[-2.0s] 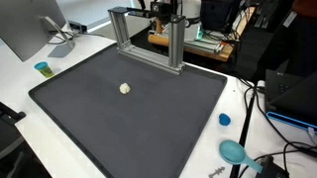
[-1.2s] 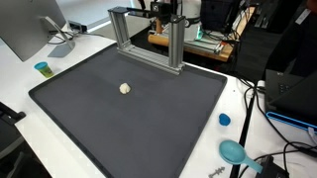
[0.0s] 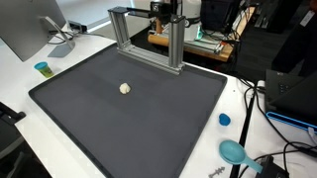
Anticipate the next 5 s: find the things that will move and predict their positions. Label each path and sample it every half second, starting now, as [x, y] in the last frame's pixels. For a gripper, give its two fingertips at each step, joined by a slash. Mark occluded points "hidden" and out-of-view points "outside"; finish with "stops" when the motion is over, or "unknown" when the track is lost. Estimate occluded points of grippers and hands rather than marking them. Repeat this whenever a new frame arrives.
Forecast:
gripper: outside outside outside outside [150, 0]/[166, 5] [150, 3]/[166, 6] [152, 7]/[163, 9] stops

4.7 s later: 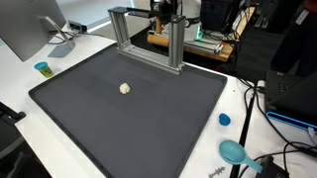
gripper: [152, 6]/[164, 8] [152, 5]/[163, 8] [151, 3]/[165, 7] [153, 5]/[163, 8] [153, 5]/[163, 8] outside/[166, 3] [151, 1]/[167, 4] outside/[166, 2] [150, 2]/[166, 5] [150, 6]/[165, 9] [150, 7]/[163, 9]

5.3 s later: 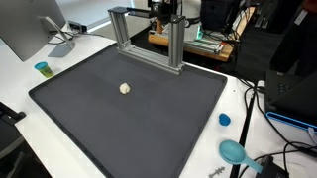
wooden roller with black grip block: [159, 28] [159, 28] [159, 28] [159, 28] [158, 27] [159, 27] [159, 27] [158, 28] [151, 27] [143, 27] [131, 26]
gripper: [149, 6]/[163, 9] [150, 4]/[163, 6] [150, 4]/[164, 6] [151, 4]/[164, 6] [153, 6]/[164, 8] [154, 7]/[163, 9] [153, 7]/[162, 8] [153, 7]/[162, 9] [152, 7]/[161, 8] [133, 1]/[140, 3] [123, 1]/[130, 3]

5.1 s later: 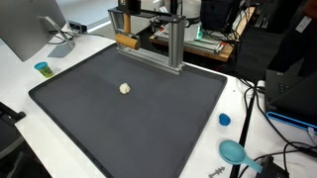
wooden roller with black grip block: [127, 26] [133, 29] [134, 45] [124, 62] [122, 68] [121, 73] [122, 75] [121, 77] [118, 79] [114, 77] [117, 78]
gripper: [123, 1]/[130, 3] [130, 1]/[138, 4] [131, 22]/[141, 26] [118, 40]/[126, 44] [115, 50]/[122, 54] [115, 55]/[121, 58] [115, 56]/[122, 60] [113, 58]/[120, 62] [111, 62]/[116, 66] [103, 57]/[108, 61] [113, 60]/[119, 64]

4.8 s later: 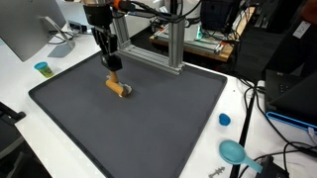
wooden roller with black grip block: [114, 77] [121, 78] [125, 73] [129, 68] [124, 67] [123, 73] [124, 74] [129, 72] [128, 69] [124, 65] [125, 73]
gripper: [107, 57]/[113, 61] [114, 59]/[121, 63] [118, 55]/[125, 58] [123, 53]/[130, 57] [113, 45]/[120, 48] [115, 55]/[121, 58] [117, 56]/[124, 60] [122, 56]/[128, 60] [114, 45]/[121, 49] [116, 47]/[123, 50] [118, 56]/[125, 59]

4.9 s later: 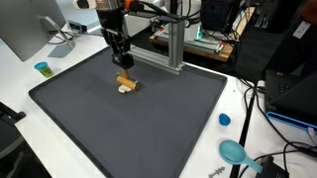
wooden roller with black grip block: [125, 73] [124, 74] [122, 76] [119, 79] [116, 82] [110, 74] [104, 63] [99, 56] [97, 55] [95, 55] [92, 58]
gripper: [117, 56]/[124, 59] [117, 57]/[123, 61] [114, 59]/[120, 63] [111, 62]/[117, 65] [109, 63]/[114, 67] [99, 62]/[103, 66] [92, 26]/[99, 29] [92, 34]/[101, 37] [89, 33]/[99, 36] [89, 33]/[99, 36] [85, 36]/[97, 39]

